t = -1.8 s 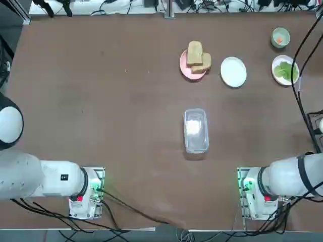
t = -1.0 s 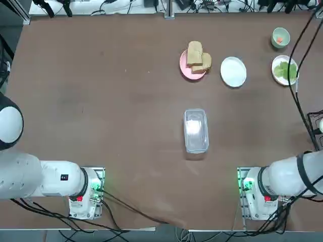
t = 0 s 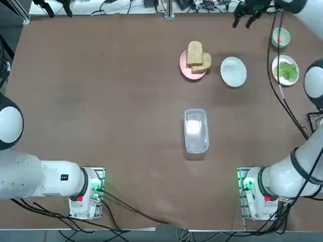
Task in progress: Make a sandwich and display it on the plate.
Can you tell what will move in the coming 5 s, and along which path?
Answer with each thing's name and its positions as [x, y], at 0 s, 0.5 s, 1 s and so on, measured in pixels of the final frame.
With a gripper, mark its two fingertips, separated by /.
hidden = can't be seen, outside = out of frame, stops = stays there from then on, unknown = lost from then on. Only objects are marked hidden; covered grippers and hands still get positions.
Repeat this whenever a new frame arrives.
right gripper: [234, 27]/[248, 28] [222, 28]/[234, 28] [210, 29]/[220, 29] [200, 31]/[209, 31] [199, 35]/[207, 36] [198, 39]/[207, 40] [197, 40]/[205, 42] [195, 41]/[202, 43] [195, 43]/[202, 45] stops

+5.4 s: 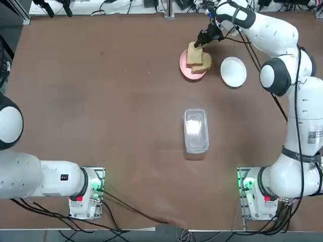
light bread slice: [195, 54] [195, 52] [197, 47] [198, 41] [211, 33] [228, 30] [233, 38] [233, 46] [233, 53] [232, 59] [232, 61]
right gripper: [195, 46]/[200, 46] [196, 44]/[200, 44] [197, 37]/[201, 37] [198, 29]/[201, 29] [211, 20]/[214, 20] [230, 19]/[233, 18] [236, 27]/[239, 27] [237, 36]/[240, 37] [237, 43]/[241, 44] [237, 50]/[241, 51] [237, 52]/[240, 54]

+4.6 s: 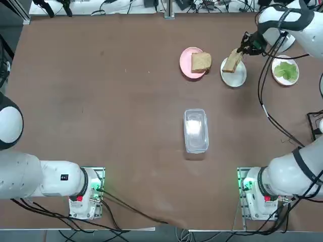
light bread slice: [232, 61] [232, 62] [231, 63] [231, 64] [230, 66] [230, 68] [231, 70] stops
right gripper: [237, 51]/[241, 53] [237, 52]/[240, 54] [237, 54]/[240, 55] [236, 55]/[240, 57] [235, 50]/[242, 60] [243, 42]/[252, 52] [253, 34]/[264, 41] [263, 25]/[276, 29] [266, 31]/[277, 33] [268, 37]/[278, 36] [270, 44]/[279, 40]

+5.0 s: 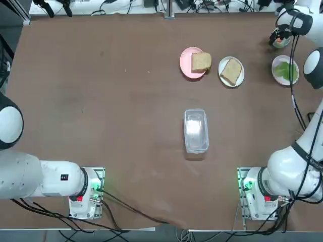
small green bowl: [281, 38] [281, 38] [281, 36] [278, 30] [267, 26] [252, 36] [239, 49] [235, 54] [231, 59] [230, 61] [230, 61]
right gripper: [270, 44]/[279, 40] [270, 44]/[276, 41] [271, 42]/[275, 39] [267, 34]/[272, 32] [257, 26]/[261, 25] [243, 33]/[247, 32] [231, 44]/[235, 43] [228, 47]/[233, 46] [225, 50]/[230, 50] stops

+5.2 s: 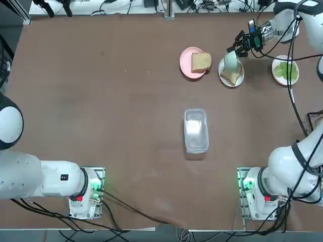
small green bowl: [231, 62] [232, 62] [233, 63] [234, 63] [234, 62] [234, 61] [236, 59] [239, 56] [245, 51] [249, 45] [261, 40]
right gripper: [228, 50]/[232, 52] [229, 50]/[233, 52] [231, 51]/[234, 53] [233, 51]/[236, 54] [234, 51]/[237, 54] [235, 50]/[237, 53] [237, 47]/[240, 50] [241, 45]/[243, 48] [245, 43]/[247, 44] [246, 41]/[249, 41] [254, 41]/[259, 39]

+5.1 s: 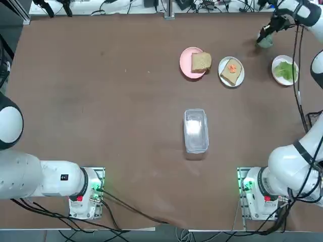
small green bowl: [265, 39] [274, 37] [280, 37] stops
right gripper: [257, 41]/[261, 39] [265, 42]/[269, 39] [271, 44]/[275, 40] [270, 43]/[275, 40] [271, 40]/[276, 38] [272, 37]/[278, 37] [274, 33]/[280, 35] [278, 49]/[282, 48] [283, 65]/[285, 61] [284, 75]/[285, 69] [284, 76]/[285, 70]

